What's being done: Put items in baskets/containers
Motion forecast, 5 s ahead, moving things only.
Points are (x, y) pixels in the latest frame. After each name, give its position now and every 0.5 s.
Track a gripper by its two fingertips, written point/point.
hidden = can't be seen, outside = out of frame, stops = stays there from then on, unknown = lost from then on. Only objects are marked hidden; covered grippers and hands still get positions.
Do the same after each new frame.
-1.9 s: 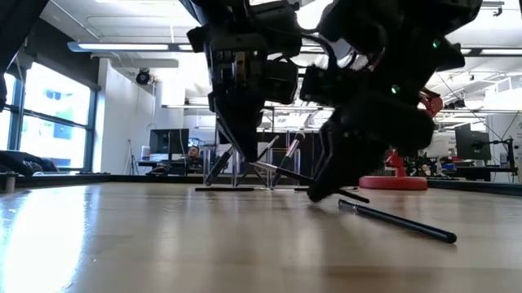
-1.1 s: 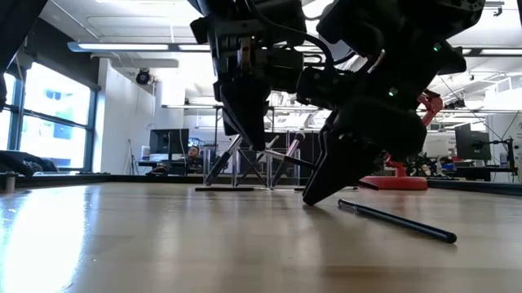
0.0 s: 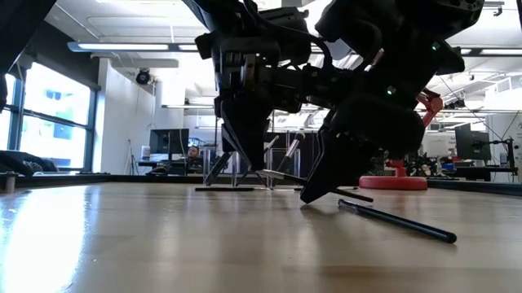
thin black makeup brush: (312, 184) (318, 186) (349, 185) (373, 178) (355, 140) (303, 95) (291, 112) (278, 129) (278, 159) stops
black brush with silver ferrule: (396, 221) (396, 221) (383, 219) (363, 217) (350, 216) stops
robot's left gripper: (255, 166)/(255, 166) (288, 134)/(288, 134) (264, 138)/(265, 135) (222, 101)/(222, 100) (177, 120)/(177, 120) (152, 94)/(152, 94) (146, 92)/(146, 92) (140, 93)/(140, 93) (140, 93)/(140, 93) (141, 94)/(141, 94) (149, 119)/(148, 115)
robot's right gripper: (306, 199)/(305, 197) (311, 202)/(311, 201) (345, 201)/(345, 201) (368, 204)/(367, 204) (363, 156)/(363, 157) (288, 98)/(288, 98) (265, 118)/(266, 118) (268, 126)/(268, 126) (265, 129)/(267, 132) (267, 87)/(269, 90) (298, 112)/(298, 112)

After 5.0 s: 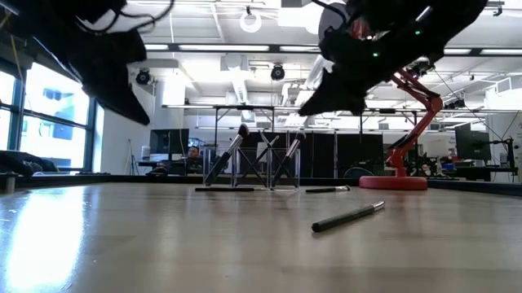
fine-tipped black makeup brush: (236, 189) (236, 189) (236, 189) (236, 189) (236, 189) (236, 189) (237, 189) (240, 191) (245, 193) (251, 195) (256, 196)
robot's left gripper: (149, 119)/(148, 115) (164, 172)/(164, 174) (175, 190)/(177, 193) (187, 187)/(187, 189) (195, 194)/(196, 195) (195, 195)/(195, 196) (188, 202)/(188, 202) (181, 206)/(181, 206) (194, 192)/(194, 192) (213, 175)/(213, 175) (203, 171)/(203, 171)
robot's right gripper: (298, 112)/(298, 112) (316, 122)/(316, 122) (318, 124)/(318, 124) (319, 125)/(319, 125) (319, 126)/(319, 126) (319, 125)/(319, 126) (320, 126)/(320, 127) (333, 137)/(333, 138) (416, 171)/(416, 171) (421, 151)/(421, 151) (396, 143)/(399, 145)

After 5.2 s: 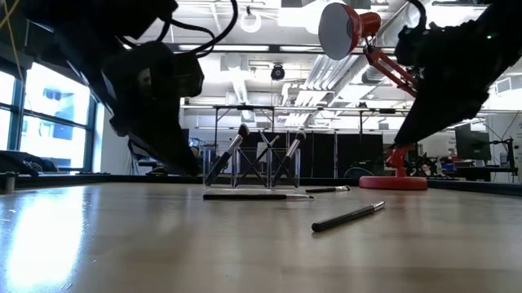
robot's left gripper: (196, 170)/(196, 170) (184, 168)/(184, 168) (186, 168)/(186, 168) (190, 167)/(190, 167) (189, 169)/(189, 169) (200, 163)/(201, 162) (204, 178)/(207, 176) (221, 171)/(221, 171) (236, 198)/(234, 199) (217, 201)/(215, 201) (210, 206)/(210, 206)
robot's right gripper: (400, 143)/(402, 145) (420, 152)/(418, 155) (372, 164)/(371, 166) (332, 197)/(328, 196) (318, 211)/(316, 209) (317, 210)/(317, 210) (316, 209)/(315, 209) (315, 208)/(315, 208) (314, 207)/(314, 207) (313, 206)/(313, 206) (309, 189)/(308, 189)

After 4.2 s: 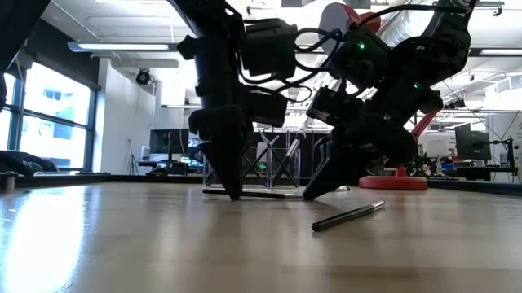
fine-tipped black makeup brush: (258, 195) (257, 195) (256, 195) (249, 183) (301, 101) (326, 55) (331, 45) (329, 57) (327, 73) (276, 81) (254, 126)
robot's left gripper: (235, 197)/(232, 198) (210, 207)/(209, 207) (210, 205)/(210, 205) (214, 200)/(214, 200) (300, 103)/(300, 102) (322, 63)/(322, 62) (326, 53)/(326, 53) (323, 61)/(326, 53) (276, 94)/(283, 80) (190, 95)/(194, 90) (162, 111)/(165, 103)
robot's right gripper: (315, 208)/(315, 208) (309, 203)/(309, 203) (317, 175)/(316, 175) (388, 178)/(387, 180) (345, 84)/(345, 93) (325, 41)/(325, 61) (319, 28)/(319, 46) (318, 37)/(318, 40) (320, 61)/(320, 63) (272, 65)/(273, 66) (245, 115)/(246, 115)

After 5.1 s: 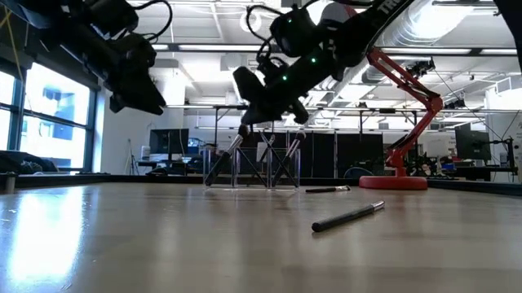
black brush with silver ferrule: (349, 216) (349, 216) (349, 216) (349, 216) (349, 216) (349, 216) (349, 216) (342, 214) (333, 210) (323, 207) (310, 205)
fine-tipped black makeup brush: (252, 138) (254, 152) (255, 158) stops
robot's left gripper: (163, 111)/(166, 103) (164, 111)/(166, 103) (163, 112)/(166, 105) (171, 104)/(171, 104) (224, 104)/(224, 104) (328, 96)/(330, 95) (359, 131)/(376, 124) (357, 180)/(375, 177) (361, 199)/(380, 197) (321, 246)/(323, 247) (318, 244)/(318, 244)
robot's right gripper: (244, 121)/(245, 121) (244, 129)/(249, 130) (257, 87)/(261, 91) (325, 99)/(325, 100) (396, 135)/(396, 135) (428, 151)/(428, 151) (440, 150)/(440, 150) (439, 147)/(439, 147) (435, 143)/(435, 144) (424, 134)/(424, 134) (459, 150)/(459, 150)

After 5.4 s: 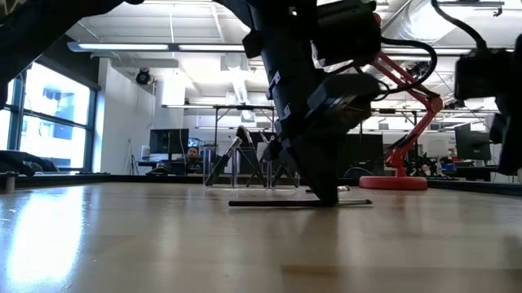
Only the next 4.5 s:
black brush with silver ferrule: (300, 203) (272, 198) (270, 200) (272, 201) (273, 201) (273, 201) (273, 201) (273, 201) (273, 201) (280, 202)
robot's left gripper: (304, 237)/(304, 237) (279, 217)/(279, 217) (292, 201)/(293, 201) (304, 190)/(304, 190) (301, 181)/(301, 181) (273, 112)/(273, 112) (276, 118)/(281, 118) (275, 148)/(284, 147) (244, 195)/(250, 197) (229, 241)/(230, 243)
robot's right gripper: (513, 170)/(513, 170) outside (461, 151)/(461, 151) (406, 128)/(409, 135) (412, 148)/(414, 155) (409, 152)/(411, 158) (408, 152)/(410, 158) (409, 151)/(410, 157) (408, 151)/(410, 157) (399, 149)/(401, 155)

